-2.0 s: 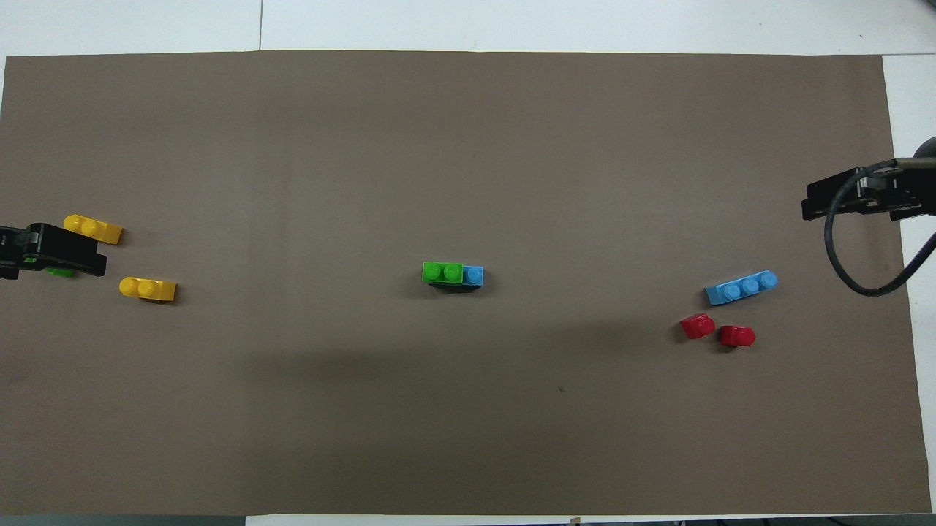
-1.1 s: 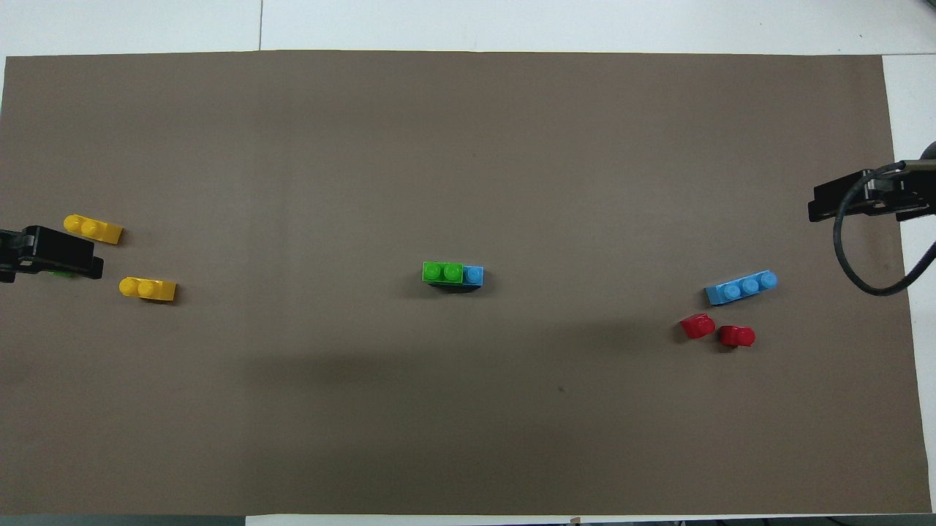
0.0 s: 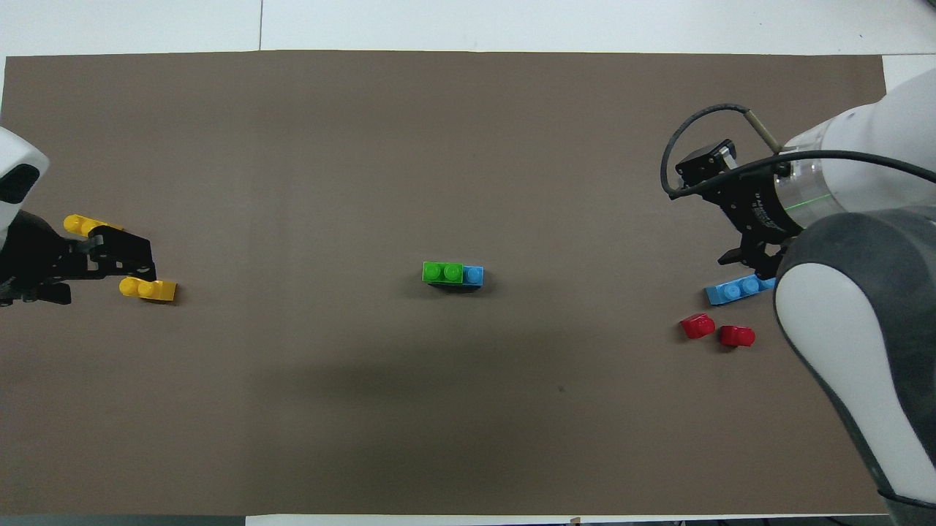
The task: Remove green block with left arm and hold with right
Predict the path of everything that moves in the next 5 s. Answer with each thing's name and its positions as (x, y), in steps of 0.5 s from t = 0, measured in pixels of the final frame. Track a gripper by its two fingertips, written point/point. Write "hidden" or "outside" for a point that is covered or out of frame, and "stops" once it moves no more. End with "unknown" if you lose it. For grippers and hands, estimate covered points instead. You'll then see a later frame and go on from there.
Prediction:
robot's left gripper: (146, 271)/(66, 293) (215, 262)/(148, 307) (292, 258)/(253, 322) (358, 271)/(341, 338) (398, 259)/(398, 321) (415, 256)/(420, 314) (417, 248)/(424, 305) (423, 239)/(431, 292) stops
robot's right gripper: (721, 255)/(676, 196) (634, 273)/(611, 209) (575, 285)/(561, 223) (551, 288)/(548, 227) (534, 301)/(529, 244) (518, 295)/(511, 240) (498, 295)/(492, 243) (488, 300)/(482, 248) (482, 302)/(476, 252) (477, 296)/(473, 260) (474, 288)/(472, 269)

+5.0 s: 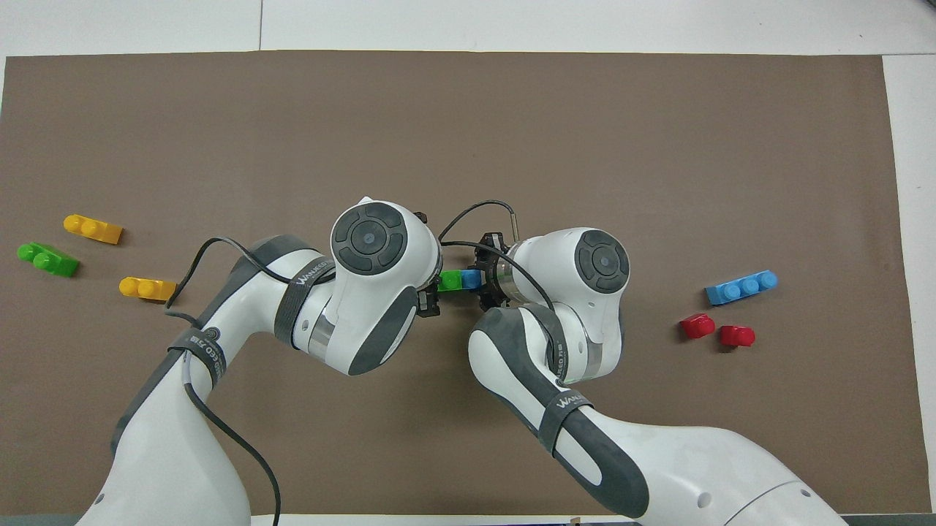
green block: (443, 281) (444, 276) (446, 272) (417, 259) (366, 246) (276, 236) (216, 243) (190, 237) (181, 230) (190, 231) (196, 231)
long blue block: (455, 279) (455, 277) (456, 273) (459, 269) (530, 226) (658, 226) (683, 232) (678, 235) stops
robot's left gripper: (424, 240)/(432, 293) (433, 259)/(436, 286) (435, 264)/(437, 283) (410, 251)/(412, 271) (353, 236)/(355, 258) (262, 221)/(257, 242) (210, 229)/(199, 247) (198, 221)/(189, 240) (174, 210)/(167, 230) (188, 217)/(178, 233) (194, 214)/(184, 230)
robot's right gripper: (474, 288)/(472, 269) (476, 285)/(474, 266) (477, 282)/(475, 264) (477, 280)/(476, 261) (550, 232)/(546, 212) (689, 229)/(681, 210) (700, 236)/(694, 217) (695, 244)/(691, 226) (693, 244)/(689, 226) (696, 253)/(687, 219) (738, 234)/(720, 182)

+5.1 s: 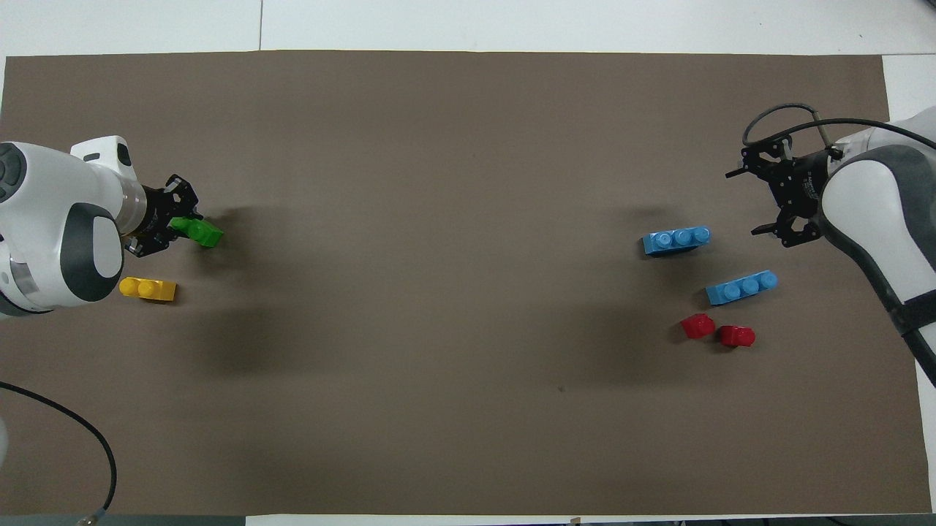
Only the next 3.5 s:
robot's left gripper: (194, 214)/(183, 230) (194, 209)/(168, 240) (189, 196)/(154, 235) (172, 199)/(123, 232) (142, 223)/(77, 241) (95, 239)/(14, 247) (104, 242)/(23, 248) (114, 236)/(36, 242)
robot's right gripper: (754, 228)/(730, 176) (808, 212)/(751, 183) (837, 225)/(766, 220) (856, 221)/(778, 223) stops

